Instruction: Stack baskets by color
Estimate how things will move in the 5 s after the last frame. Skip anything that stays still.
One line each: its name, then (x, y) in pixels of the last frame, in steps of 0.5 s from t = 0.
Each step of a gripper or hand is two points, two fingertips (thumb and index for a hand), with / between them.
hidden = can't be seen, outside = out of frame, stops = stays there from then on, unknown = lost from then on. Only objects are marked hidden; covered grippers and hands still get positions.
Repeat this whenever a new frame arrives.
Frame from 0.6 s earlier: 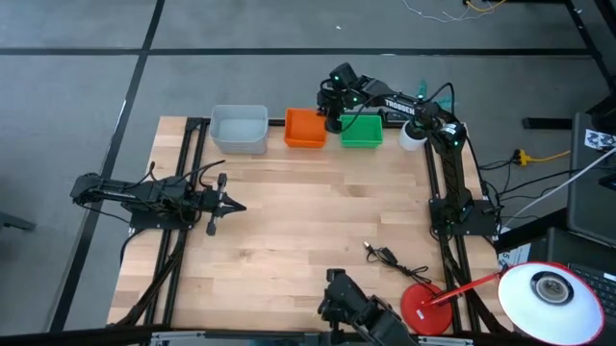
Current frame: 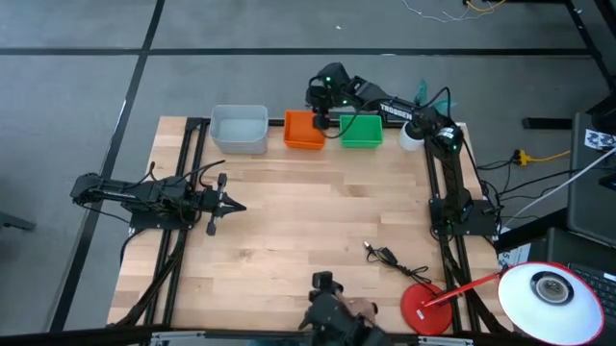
human hand: (338, 299)/(350, 301) (329, 307)/(343, 310) (327, 322)/(340, 326) (332, 334)/(346, 338) (336, 328)/(348, 333) outside outside outside outside outside outside
robot's right gripper: (306, 108)/(306, 103) (304, 108)/(304, 104) (298, 143)/(298, 139) (309, 151)/(308, 147) (311, 149)/(311, 145) (304, 162)/(304, 158) (315, 211)/(314, 207) (345, 227)/(345, 223) (370, 216)/(369, 211) (377, 215)/(376, 211) (386, 211)/(385, 206)

